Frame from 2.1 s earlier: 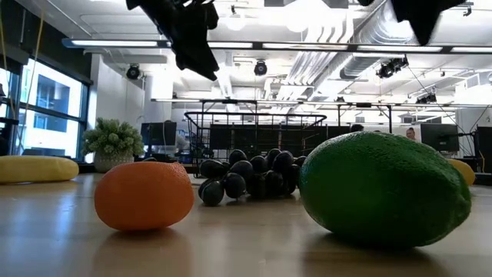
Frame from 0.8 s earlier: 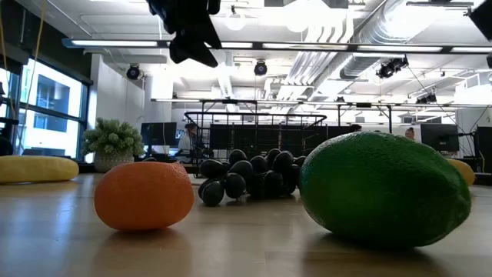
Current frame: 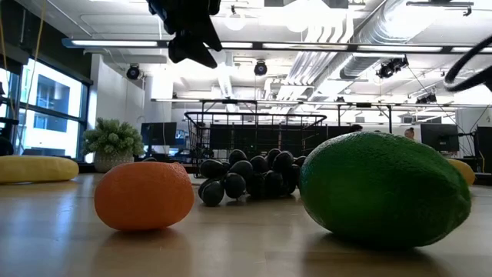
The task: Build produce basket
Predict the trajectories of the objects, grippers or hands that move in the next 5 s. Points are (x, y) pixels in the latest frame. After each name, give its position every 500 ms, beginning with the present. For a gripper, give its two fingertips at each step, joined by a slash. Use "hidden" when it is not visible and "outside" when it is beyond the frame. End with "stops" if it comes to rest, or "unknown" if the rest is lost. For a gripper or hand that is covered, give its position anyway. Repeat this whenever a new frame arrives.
orange-yellow mango: hidden hidden hidden (380, 68) (292, 61) (270, 55) (258, 88) (260, 117) (263, 138) (262, 147) (261, 157)
robot's left gripper: (216, 67)/(221, 53) (207, 76)/(213, 64) (199, 67)/(206, 60) (192, 70)/(198, 67) (189, 73)/(194, 72) (187, 73)/(195, 71) (186, 74)/(195, 71) (185, 74)/(195, 71) (187, 74)/(197, 70) (181, 78)/(192, 74) (158, 89)/(171, 82)
robot's right gripper: outside outside outside (368, 63)/(377, 85) (287, 61)/(299, 74) (265, 61)/(273, 67) (254, 93)/(259, 94) (260, 132)/(264, 133) (265, 142)/(270, 142) (265, 136)/(272, 136) (271, 103)/(281, 105)

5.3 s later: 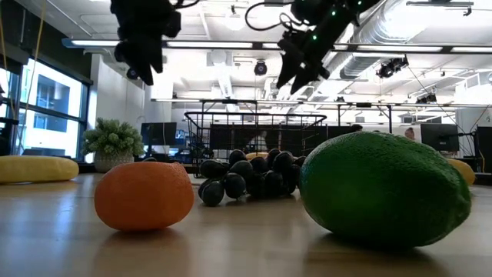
red chili pepper: hidden hidden hidden hidden hidden hidden hidden (29, 127) (134, 79) (200, 64) (228, 69)
robot's left gripper: (152, 84)/(161, 74) (107, 70)/(100, 47) (20, 66)/outside outside outside outside outside outside (140, 96)/(141, 92) (202, 73)/(204, 70) (229, 74)/(231, 71)
robot's right gripper: (278, 87)/(290, 93) (276, 72)/(291, 83) (274, 54)/(291, 71) (285, 52)/(304, 70) (286, 52)/(305, 70) (292, 54)/(310, 70) (302, 44)/(322, 65) (326, 25)/(349, 53) (333, 34)/(359, 57) (312, 54)/(338, 69) (305, 69)/(331, 78)

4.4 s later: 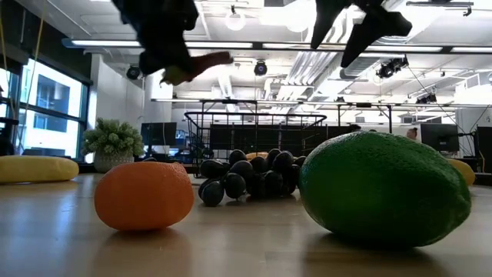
red chili pepper: (194, 67) (223, 63) (244, 94) (246, 120) (252, 140) (257, 160) stops
green lime: (384, 190) (384, 190) (384, 190) (384, 190) (384, 190) (384, 190) (384, 190) (384, 190) (384, 190) (384, 190) (394, 190)
robot's left gripper: (194, 80)/(195, 76) (224, 70)/(226, 67) (243, 109)/(246, 107) (242, 127)/(247, 123) (240, 112)/(249, 104) (217, 76)/(224, 66) (185, 67)/(190, 55) (154, 62)/(157, 45) (146, 60)/(147, 44) (146, 61)/(148, 45) (147, 62)/(150, 48)
robot's right gripper: (315, 50)/(341, 66) (305, 66)/(332, 77) (305, 74)/(330, 82) (308, 76)/(334, 83) (307, 73)/(332, 83) (305, 66)/(331, 77) (298, 33)/(329, 58) (277, 6)/(320, 50) (299, 5)/(361, 68) (317, 79)/(386, 141) (318, 101)/(378, 160)

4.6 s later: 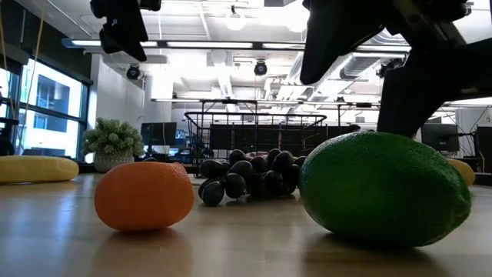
green lime: (384, 190) (396, 190) (409, 190) (385, 157) (306, 75) (292, 67) (293, 100) (293, 139) (294, 160) stops
robot's left gripper: (146, 61)/(148, 45) (147, 62)/(150, 48) (148, 63)/(151, 49) (149, 63)/(151, 50) (150, 64)/(153, 52) (149, 66)/(154, 51) (147, 67)/(155, 51) (144, 67)/(152, 50) (123, 75)/(134, 60) (89, 83)/(95, 67) (54, 108)/(61, 98)
robot's right gripper: (318, 79)/(384, 142) (316, 111)/(376, 170) (341, 174)/(392, 211) (330, 124)/(360, 149) (280, 60)/(294, 73) (283, 66)/(292, 73) (285, 102)/(292, 108) (285, 113)/(294, 121) (288, 107)/(298, 115) (296, 80)/(307, 93) (298, 73)/(310, 87)

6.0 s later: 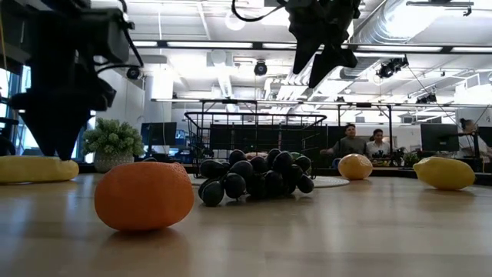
yellow banana: (28, 169) (25, 168) (38, 154) (79, 95) (162, 69) (204, 57) (228, 55) (233, 49) (238, 43) (241, 39) (243, 40)
robot's left gripper: (52, 156)/(67, 160) (40, 174)/(51, 181) (66, 163)/(72, 164) (124, 102)/(132, 97) (188, 64)/(194, 55) (211, 36)/(216, 29) (227, 38)/(232, 31) (234, 31)/(239, 24) (234, 27)/(238, 19) (234, 22)/(238, 13) (234, 25)/(241, 12)
robot's right gripper: (297, 74)/(310, 86) (297, 74)/(310, 86) (297, 74)/(310, 86) (297, 76)/(309, 87) (268, 49)/(277, 66) (254, 32)/(263, 52) (241, 16)/(249, 31) (235, 31)/(244, 43) (233, 26)/(243, 39) (235, 28)/(243, 39) (238, 32)/(242, 39)

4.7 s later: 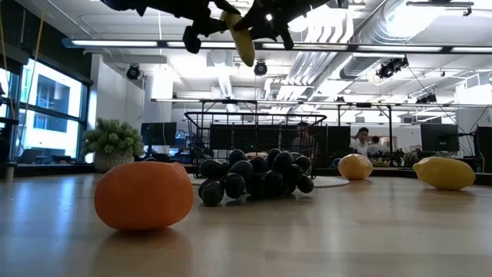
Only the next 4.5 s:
yellow banana: (241, 38) (244, 42) (248, 58) (243, 85) (234, 113) (228, 127) (223, 137) (218, 146) stops
robot's left gripper: (234, 23)/(238, 14) (234, 30)/(243, 14) (216, 50)/(227, 38) (196, 50)/(208, 40) (193, 56)/(204, 48) (193, 56)/(205, 48) (193, 56)/(205, 48) (191, 56)/(201, 49) (181, 43)/(191, 34) (184, 45)/(190, 32)
robot's right gripper: (237, 32)/(242, 38) (239, 36)/(244, 42) (248, 50)/(253, 54) (240, 83)/(246, 86) (227, 113)/(234, 115) (227, 120)/(236, 123) (224, 117)/(238, 123) (229, 95)/(243, 105) (265, 49)/(279, 61) (298, 49)/(314, 61)

